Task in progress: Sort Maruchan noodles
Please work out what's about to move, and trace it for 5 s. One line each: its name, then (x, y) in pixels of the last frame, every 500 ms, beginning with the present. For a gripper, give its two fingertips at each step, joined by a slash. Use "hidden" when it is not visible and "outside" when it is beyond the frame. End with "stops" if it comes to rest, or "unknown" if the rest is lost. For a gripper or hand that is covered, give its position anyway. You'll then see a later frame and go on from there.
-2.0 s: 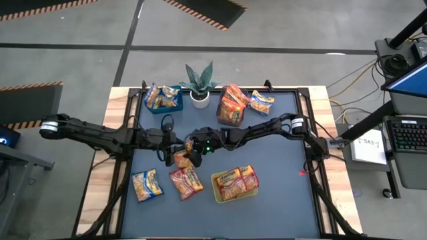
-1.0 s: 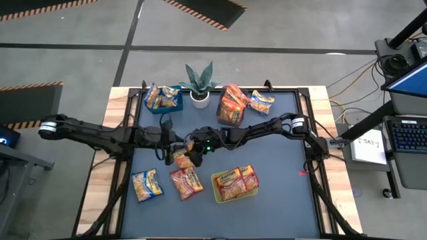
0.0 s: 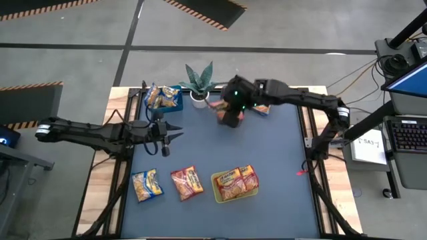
orange noodle packet: (221, 110) (230, 107) (230, 110) stops
robot's left gripper: (182, 129)/(183, 132) (182, 128)/(183, 131) (182, 128)/(183, 132) (182, 128)/(183, 132) (182, 128)/(183, 132) (182, 129)/(183, 132) (185, 134)/(185, 137) (188, 157)/(188, 160) (173, 187)/(174, 189) (153, 182)/(153, 184) (145, 174)/(146, 179)
robot's right gripper: (223, 110)/(225, 106) (230, 106)/(231, 103) (226, 111)/(227, 106) (227, 107)/(229, 100) (226, 103)/(227, 102) (225, 113)/(225, 113) (222, 111)/(222, 111) (220, 116)/(220, 115) (230, 112)/(230, 112) stops

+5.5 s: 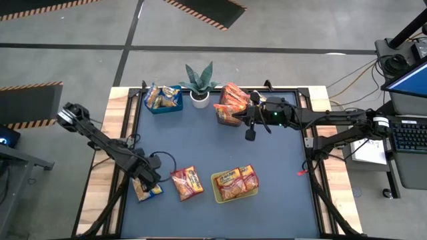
blue noodle packet: (147, 185) (149, 184) (149, 185) (166, 164) (176, 152) (176, 151) (176, 151) (176, 151) (176, 152) (176, 150) (176, 130)
robot's left gripper: (146, 170)/(148, 175) (151, 172)/(153, 176) (155, 175)/(155, 175) (170, 140)/(170, 140) (180, 140)/(180, 140) (186, 147)/(186, 147) (183, 142)/(184, 143) (181, 136)/(184, 145) (180, 139)/(183, 145) (182, 141)/(182, 141) (180, 125)/(180, 125)

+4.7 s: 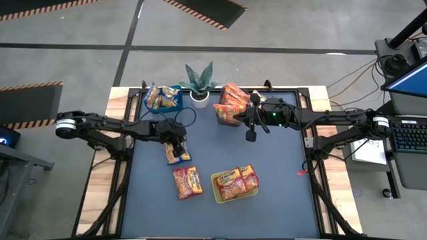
blue noodle packet: (177, 149) (176, 118) (167, 100) (164, 98) (163, 99) (162, 99) stops
robot's left gripper: (184, 139)/(184, 139) (176, 113)/(176, 113) (159, 81)/(159, 81) (154, 82)/(154, 82) (154, 87)/(154, 87) (153, 88)/(153, 88) (154, 85)/(157, 89) (170, 90)/(171, 91) (167, 88)/(167, 88) (166, 95)/(166, 95) (166, 98)/(166, 98)

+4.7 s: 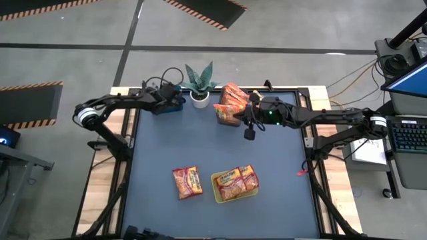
robot's left gripper: (166, 97)/(166, 97) (165, 93)/(165, 93) (179, 106)/(179, 106) (189, 145)/(189, 145) (184, 163)/(184, 163) (181, 162)/(181, 162) (178, 163)/(180, 169) (176, 167)/(179, 176) (177, 168)/(179, 175) (178, 170)/(178, 171) (181, 164)/(181, 164)
robot's right gripper: (233, 116)/(233, 116) (233, 115)/(233, 115) (233, 115)/(233, 115) (234, 118)/(234, 118) (273, 116)/(273, 116) (276, 107)/(276, 107) (272, 114)/(272, 114) (255, 114)/(255, 114) (240, 119)/(240, 119) (229, 126)/(230, 125) (215, 139)/(217, 131)

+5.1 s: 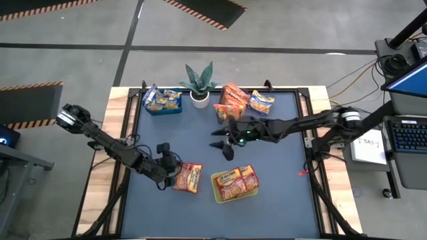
red noodle packet: (187, 177) (189, 177) (189, 178) (188, 179) (193, 172) (197, 166) (202, 159) (220, 171) (232, 182) stops
robot's left gripper: (182, 163)/(182, 163) (185, 164)/(185, 164) (185, 164)/(185, 164) (185, 164)/(185, 164) (185, 163)/(185, 165) (177, 147)/(179, 154) (171, 133)/(174, 139) stops
robot's right gripper: (210, 144)/(212, 134) (197, 162)/(196, 152) (190, 173)/(189, 165) (188, 175)/(187, 170) (188, 173)/(188, 172) (189, 170)/(189, 170) (199, 158)/(199, 158) (219, 161)/(219, 161) (228, 173)/(228, 173) (228, 175)/(228, 175) (225, 175)/(225, 175)

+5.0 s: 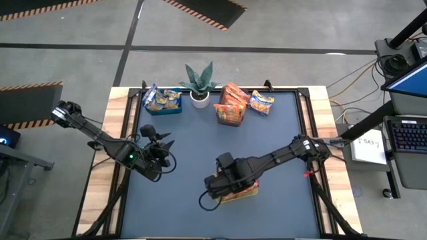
robot's left gripper: (171, 133)/(174, 139) (171, 133)/(174, 139) (171, 133)/(174, 139) (171, 133)/(174, 139) (171, 133)/(174, 140) (171, 133)/(174, 140) (179, 148)/(179, 155) (184, 161)/(183, 168) (189, 174)/(186, 180) (198, 182)/(196, 186) (198, 183)/(197, 185)
robot's right gripper: (225, 175)/(225, 175) (224, 179)/(224, 179) (222, 180)/(226, 178) (225, 183)/(229, 180) (220, 189)/(221, 188) (219, 187)/(219, 187) (219, 187)/(224, 183) (241, 185)/(244, 182) (248, 182)/(248, 182) (238, 185)/(238, 185) (226, 187)/(226, 187)

